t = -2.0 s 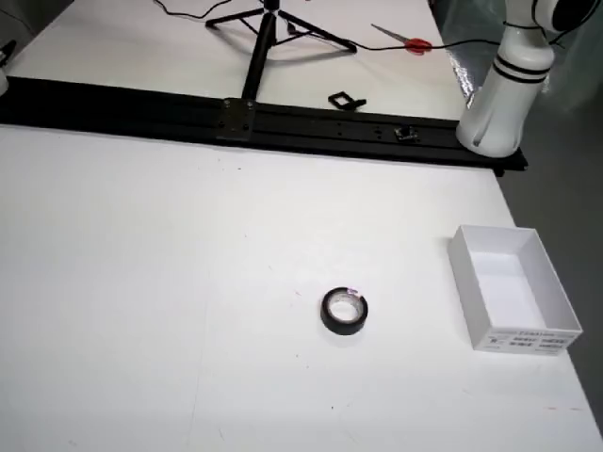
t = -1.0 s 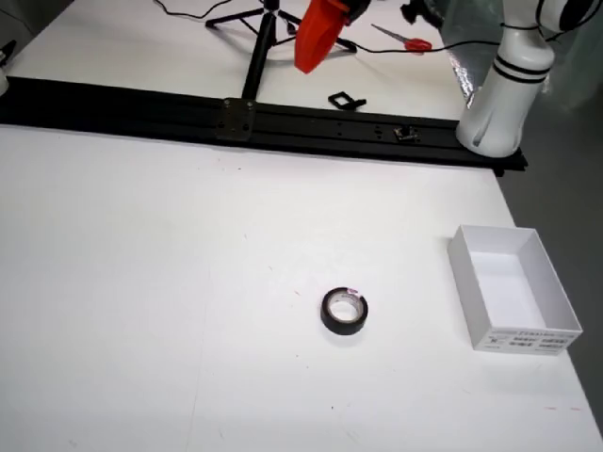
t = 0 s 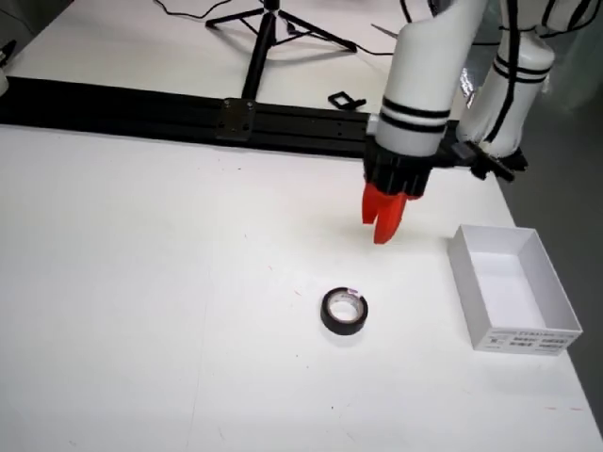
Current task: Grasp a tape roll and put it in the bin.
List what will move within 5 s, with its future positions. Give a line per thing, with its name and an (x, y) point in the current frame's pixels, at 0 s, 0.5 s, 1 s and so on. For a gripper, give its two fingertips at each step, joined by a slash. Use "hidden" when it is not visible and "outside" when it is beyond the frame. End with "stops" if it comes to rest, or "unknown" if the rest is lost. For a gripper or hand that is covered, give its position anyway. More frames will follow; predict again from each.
black tape roll: (344, 311) (344, 311) (344, 311) (344, 311) (340, 320) (338, 315) (380, 284) (465, 240) (512, 230) (521, 241) (508, 259)
gripper: (395, 234)/(380, 207) (387, 286)/(372, 253) (366, 299)/(355, 265) (354, 301)/(345, 269) (344, 287)/(344, 286) (336, 286)/(335, 285) (372, 253)/(372, 252) (467, 201)/(467, 201) (499, 202)/(498, 201) (509, 216)/(508, 215) (534, 237)/(496, 212)

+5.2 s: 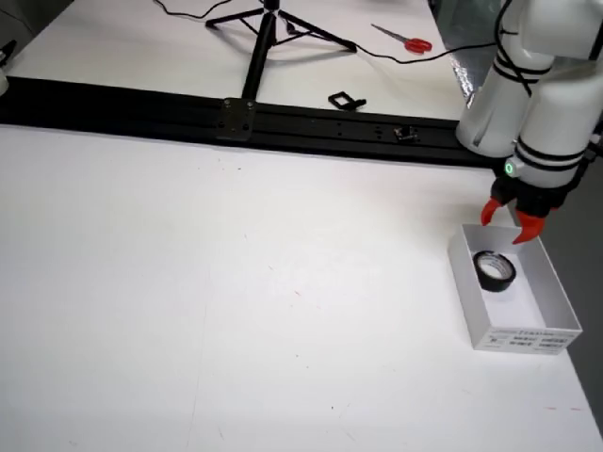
gripper: (538, 240)/(496, 214) (497, 224)/(497, 224) (439, 202)/(439, 202) (367, 153)/(367, 153) (312, 95)/(312, 95) (273, 37)/(273, 37) outside outside outside outside outside

